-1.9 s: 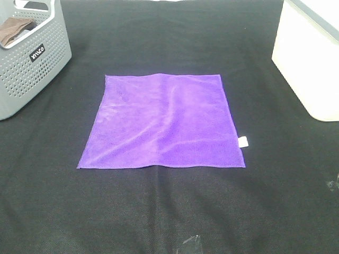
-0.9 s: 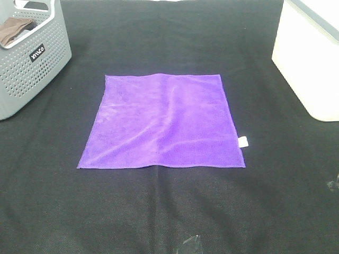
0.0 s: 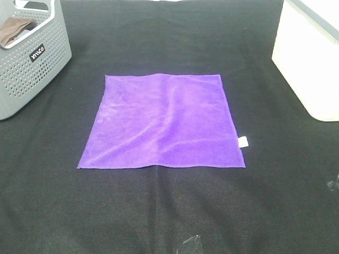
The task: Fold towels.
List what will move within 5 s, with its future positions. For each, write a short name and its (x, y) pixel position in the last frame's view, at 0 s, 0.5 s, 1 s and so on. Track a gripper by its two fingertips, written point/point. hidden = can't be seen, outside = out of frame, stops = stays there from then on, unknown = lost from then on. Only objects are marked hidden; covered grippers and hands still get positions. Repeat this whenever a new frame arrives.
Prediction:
left gripper: outside outside outside outside outside (64, 115)/(20, 124) (73, 126)/(34, 137) (87, 141)/(55, 155) (101, 147)/(70, 160) (114, 148)/(83, 158) (128, 148)/(96, 157)
right gripper: outside outside outside outside (287, 134)/(291, 140) (262, 106)/(287, 128) (250, 105)/(281, 131) (244, 117)/(272, 143) (234, 126)/(261, 147) (222, 133)/(249, 148) (210, 139)/(236, 149)

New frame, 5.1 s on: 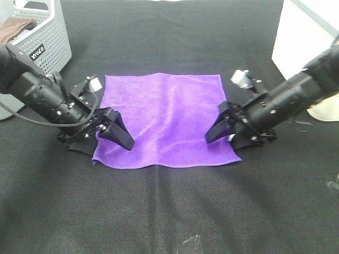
purple towel: (165, 122) (165, 122) (164, 124) (160, 128) (157, 123) (157, 114) stops
left gripper: (131, 149)/(100, 157) (125, 156)/(108, 159) (110, 166)/(107, 166) (99, 159)/(96, 160) (102, 123)/(100, 124) (109, 99)/(107, 100) (113, 98)/(110, 99) (118, 99)/(107, 101) (111, 108)/(88, 108) (103, 115)/(75, 117) (100, 116)/(71, 123)
right gripper: (207, 141)/(233, 149) (212, 152)/(223, 152) (218, 155)/(222, 155) (221, 142)/(224, 142) (215, 112)/(219, 112) (210, 94)/(213, 94) (208, 101)/(211, 102) (205, 101)/(221, 104) (210, 93)/(231, 97) (215, 93)/(241, 97) (218, 95)/(246, 100)

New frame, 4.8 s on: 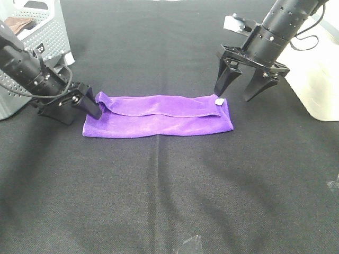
purple towel: (158, 116) (156, 117) (148, 118) (140, 120) (133, 120) (148, 116) (167, 120) (172, 119) (175, 119) (178, 118) (179, 117)
left gripper: (99, 117)/(70, 124) (101, 114)/(74, 122) (96, 116)/(78, 121) (92, 117)/(83, 120) (89, 114)/(86, 114) (124, 94)/(121, 95) (176, 109)/(173, 109) (197, 113)/(186, 116) (214, 116)/(194, 120) (232, 118)/(205, 125) (245, 122)/(218, 128)
right gripper: (218, 95)/(246, 100) (218, 93)/(247, 99) (222, 84)/(252, 89) (226, 74)/(257, 80) (230, 67)/(263, 74) (235, 56)/(268, 64) (235, 56)/(269, 63) (239, 50)/(273, 57) (243, 44)/(277, 50) (246, 38)/(280, 45) (249, 29)/(283, 35)

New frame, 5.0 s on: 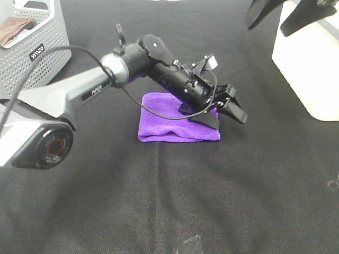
left gripper: (245, 122)/(218, 128) (191, 65)/(160, 66) (158, 30)/(124, 28) outside outside outside outside outside outside outside outside

